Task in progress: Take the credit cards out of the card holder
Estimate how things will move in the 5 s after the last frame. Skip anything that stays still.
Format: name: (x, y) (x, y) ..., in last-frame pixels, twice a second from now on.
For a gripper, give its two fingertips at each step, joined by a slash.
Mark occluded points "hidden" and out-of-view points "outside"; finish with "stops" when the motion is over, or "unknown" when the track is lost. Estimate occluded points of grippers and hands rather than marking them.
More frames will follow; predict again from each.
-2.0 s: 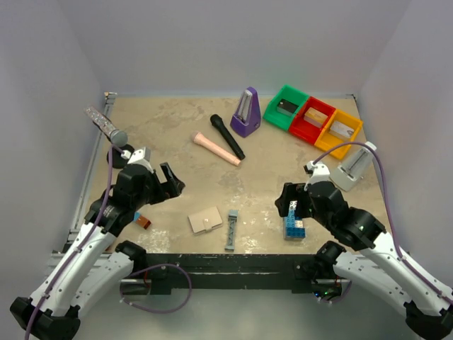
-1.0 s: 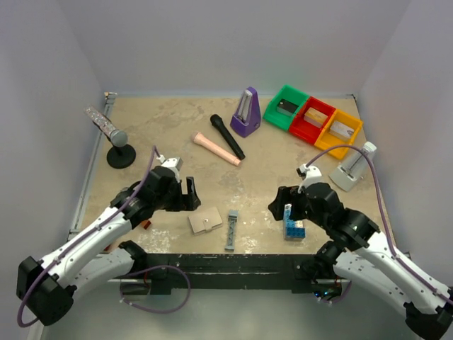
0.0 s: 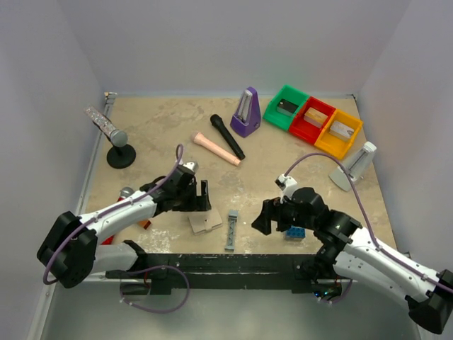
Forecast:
robot's left gripper: (191, 208)/(210, 207) (189, 214)/(206, 213) (189, 215)/(201, 213) (188, 217)/(197, 216) (191, 219)/(198, 217) (192, 220)/(198, 219) (187, 221)/(198, 218) (188, 213)/(198, 211) (193, 214)/(197, 213) (196, 216)/(196, 216) (193, 218)/(193, 218)
robot's right gripper: (252, 224)/(268, 218) (230, 234)/(245, 225) (210, 233)/(221, 227) (209, 235)/(215, 233) (207, 229)/(219, 228) (208, 223)/(220, 223) (207, 214)/(223, 212) (208, 217)/(223, 216) (209, 211)/(223, 212) stops

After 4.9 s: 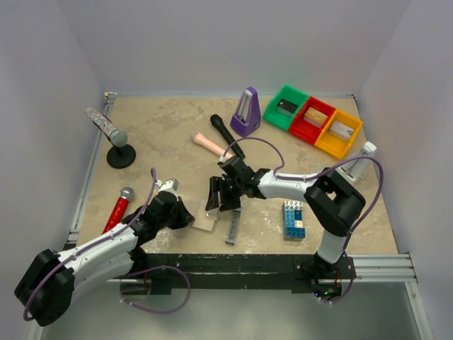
beige card holder: (206, 215) (206, 215) (205, 215) (205, 215) (206, 214) (205, 213) (213, 209) (216, 210) (217, 214) (218, 218) (218, 219)
robot's left gripper: (193, 218)/(194, 218) (191, 219)/(193, 219) (187, 221)/(193, 219) (188, 220)/(192, 219) (191, 219)/(193, 218) (193, 218)/(195, 218) (185, 216)/(190, 214) (184, 193)/(197, 193) (203, 194)/(207, 205) (211, 201)/(210, 213) (211, 205)/(210, 212)
robot's right gripper: (206, 208)/(219, 209) (206, 206)/(217, 208) (206, 205)/(216, 207) (209, 206)/(217, 208) (207, 205)/(213, 206) (209, 205)/(210, 205) (216, 204)/(216, 204) (223, 203)/(223, 203) (230, 207)/(230, 207) (226, 209)/(226, 209) (222, 210)/(222, 210)

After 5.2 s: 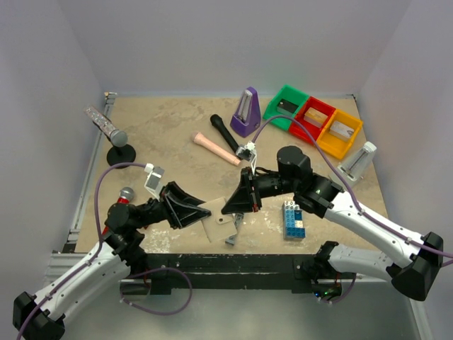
beige card holder: (217, 220) (217, 217) (214, 210) (210, 202) (210, 199) (209, 196) (209, 198) (208, 198) (202, 193) (208, 197) (211, 197)
robot's left gripper: (211, 206)/(210, 211) (211, 207)/(211, 209) (205, 197)/(206, 199) (202, 191)/(202, 192) (202, 188)/(202, 189) (200, 184)/(201, 186) (201, 183)/(202, 186) (199, 183)/(199, 184) (195, 183)/(196, 183) (203, 182)/(204, 182) (206, 182)/(207, 182)
robot's right gripper: (223, 210)/(223, 210) (222, 213)/(226, 202) (230, 211)/(239, 200) (221, 206)/(226, 196) (214, 206)/(216, 201) (213, 206)/(214, 205) (214, 207)/(214, 206) (217, 211)/(222, 203) (230, 196)/(249, 183) (226, 191)/(249, 180) (216, 193)/(237, 183)

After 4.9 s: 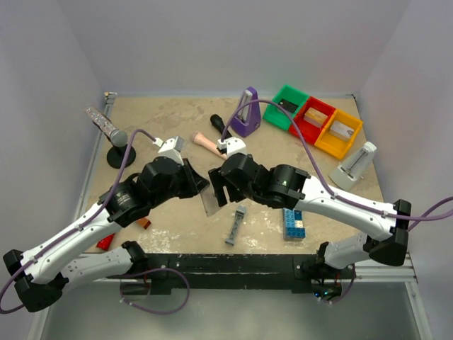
robot's right gripper: (216, 193)/(238, 183) (211, 192)/(232, 182) (211, 192)/(231, 183) (211, 193)/(229, 185) (212, 194)/(227, 187) (215, 192)/(221, 189) (217, 191)/(218, 190) (217, 191)/(217, 191) (217, 190)/(217, 190) (220, 189)/(220, 189) (232, 187)/(234, 187)

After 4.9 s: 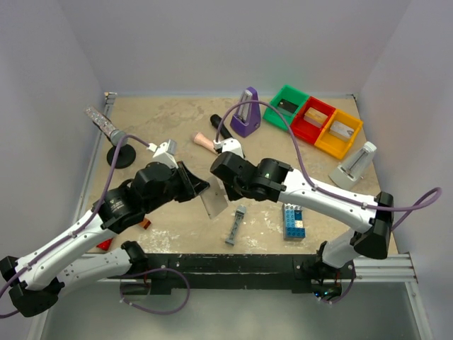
beige card holder: (213, 198) (217, 198) (224, 205) (224, 217) (223, 219) (220, 222) (219, 223) (219, 222) (219, 222) (217, 224) (215, 224)
robot's left gripper: (206, 184)/(207, 184) (212, 186)/(213, 186) (218, 192)/(218, 192) (220, 203)/(219, 204) (220, 205)/(219, 205) (217, 206)/(216, 207) stops
robot's right gripper: (232, 188)/(232, 188) (238, 193)/(254, 184) (236, 209)/(247, 198) (246, 205)/(254, 197) (241, 212)/(249, 200) (233, 214)/(240, 203) (230, 215)/(236, 205) (236, 209)/(243, 199) (230, 211)/(237, 200) (225, 215)/(230, 205) (224, 216)/(224, 216)

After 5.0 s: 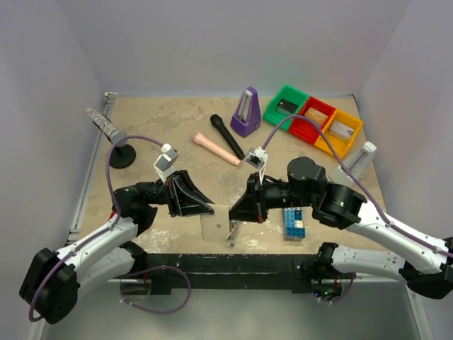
beige card holder: (215, 224) (222, 221) (227, 215) (226, 210) (223, 207) (225, 207) (225, 208) (223, 208) (218, 199) (212, 190) (218, 194)
robot's left gripper: (215, 208)/(214, 209) (215, 187)/(207, 207) (214, 186)/(210, 201) (220, 196)/(219, 210) (219, 198)/(221, 207) (217, 201)/(218, 207) (218, 203)/(219, 208) (216, 202)/(216, 203) (201, 182)/(202, 183) (202, 185)/(203, 185) (209, 189)/(211, 190)
robot's right gripper: (224, 216)/(224, 216) (232, 212)/(232, 212) (240, 208)/(240, 208) (239, 205)/(239, 205) (238, 203)/(238, 203) (238, 201)/(238, 201) (236, 202)/(236, 202) (236, 205)/(240, 203) (239, 196)/(257, 187) (224, 190)/(245, 182) (220, 192)/(241, 184)

